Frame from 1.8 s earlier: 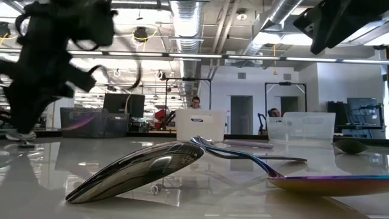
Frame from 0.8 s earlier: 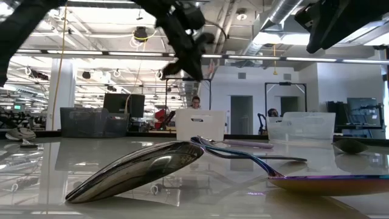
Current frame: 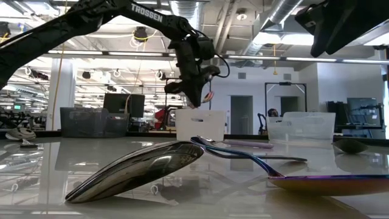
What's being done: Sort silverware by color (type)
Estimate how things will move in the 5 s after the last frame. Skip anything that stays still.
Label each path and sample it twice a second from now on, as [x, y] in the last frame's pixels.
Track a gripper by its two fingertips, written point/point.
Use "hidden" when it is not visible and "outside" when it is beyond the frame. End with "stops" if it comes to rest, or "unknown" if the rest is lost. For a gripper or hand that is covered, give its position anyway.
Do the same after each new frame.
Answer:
lavender-handled utensil: [239, 144] [239, 144] [239, 144] [239, 144] [239, 144] [239, 144] [239, 144] [239, 144] [239, 144] [234, 136] [220, 118]
robot's left gripper: [198, 107]/[198, 106] [196, 107]/[201, 106] [201, 66]/[205, 63] [169, 41]/[171, 39] [155, 40]/[153, 35] [146, 54]/[145, 52] [130, 97]/[134, 96] [135, 104]/[138, 101] [135, 92]/[138, 89] [139, 90]/[141, 87] [159, 66]/[159, 59]
robot's right gripper: [328, 52]/[315, 55] [329, 51]/[315, 55] [327, 49]/[313, 53] [294, 27]/[284, 33] [220, 99]/[222, 100] [212, 120]/[219, 122] [214, 119]/[218, 119] [222, 133]/[227, 132] [223, 139]/[228, 139] [228, 146]/[229, 146] [195, 88]/[196, 88]

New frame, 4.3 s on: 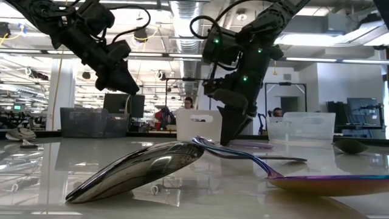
lavender-handled utensil: [239, 144] [225, 126] [212, 108] [202, 93] [200, 91] [179, 91] [148, 99] [118, 106] [105, 112] hidden hidden
robot's left gripper: [136, 93]/[138, 90] [154, 72]/[154, 67] [168, 77]/[170, 70] [183, 81]/[187, 75] [184, 80]/[184, 79] [164, 55]/[164, 55] [114, 75]/[114, 75] [101, 99]/[101, 99] [101, 100]/[103, 101] [129, 81]/[131, 77] [130, 57]/[123, 50]
robot's right gripper: [229, 158]/[232, 157] [208, 106]/[209, 105] [189, 82]/[190, 82] [191, 84]/[192, 84] [191, 85]/[193, 84] [202, 84]/[208, 78] [207, 86]/[213, 82] [212, 89]/[217, 85] [213, 89]/[218, 85] [219, 86]/[217, 90] [254, 57]/[225, 61]

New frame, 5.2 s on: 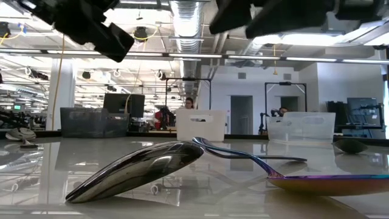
silver spoon: hidden hidden hidden hidden hidden hidden hidden hidden hidden [323, 45] [298, 69]
robot's left gripper: [123, 50]/[111, 42] [110, 66]/[97, 58] [65, 101]/[52, 95] [67, 106]/[51, 102] [65, 118]/[49, 115] [78, 118]/[62, 115] [83, 118]/[68, 115] [87, 118]/[72, 115] [88, 117]/[74, 115] [86, 118]/[71, 115] [85, 118]/[71, 115]
robot's right gripper: [245, 36]/[212, 33] [224, 91]/[188, 75] [217, 87]/[184, 72] [242, 88]/[203, 75] [360, 75]/[300, 87] outside outside outside outside [348, 56]/[346, 57] [284, 71]/[285, 71]

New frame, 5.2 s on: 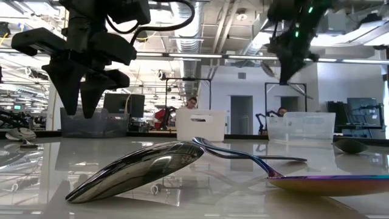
silver spoon: [286, 82] [292, 110] hidden hidden hidden hidden hidden hidden hidden hidden hidden
robot's left gripper: [87, 118]/[73, 115] [92, 117]/[77, 115] [89, 117]/[76, 115] [86, 118]/[72, 115] [94, 115]/[82, 111] [95, 115]/[81, 112] [104, 112]/[88, 110] [114, 109]/[97, 107] [119, 107]/[102, 106] [123, 105]/[107, 104] [124, 105]/[108, 104]
robot's right gripper: [282, 83]/[283, 83] [293, 111]/[294, 110] [298, 120]/[301, 119] [295, 98]/[299, 98] [333, 74]/[330, 79] [360, 115]/[352, 116] outside outside outside outside outside

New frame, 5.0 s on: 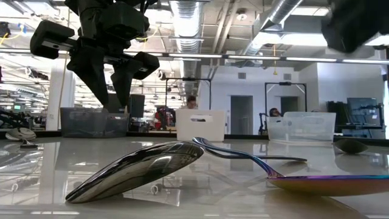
robot's left gripper: [124, 105]/[108, 104] [125, 104]/[108, 104] [125, 104]/[109, 103] [127, 104]/[110, 103] [124, 105]/[108, 104] [120, 107]/[104, 106] [119, 108]/[104, 106] [118, 108]/[103, 106] [118, 110]/[103, 109] [131, 76]/[118, 72] [173, 44]/[170, 37]
robot's right gripper: outside outside outside outside outside outside outside outside outside [320, 49]/[320, 50] [219, 43]/[220, 44]

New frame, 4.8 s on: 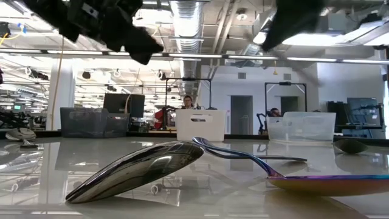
lavender-handled spoon: [283, 56] [237, 52] [190, 47] [181, 44] [171, 42] [141, 63] [105, 89] hidden hidden hidden hidden
robot's left gripper: [162, 49]/[154, 42] [179, 57]/[178, 50] [188, 51]/[188, 45] [187, 57]/[189, 52] [183, 58]/[183, 58] [133, 65]/[133, 65] [100, 97]/[100, 97] [88, 113]/[90, 114] [90, 105]/[95, 107] [143, 92]/[145, 90] [157, 71]/[154, 68]
robot's right gripper: [261, 50]/[262, 50] [185, 16]/[185, 17] [175, 37]/[175, 38] [175, 33]/[175, 33] [175, 33]/[176, 35] [197, 41]/[202, 47] [212, 51]/[214, 58] [214, 48]/[216, 54] [213, 50]/[216, 56] [218, 47]/[222, 56] [232, 46]/[235, 59]

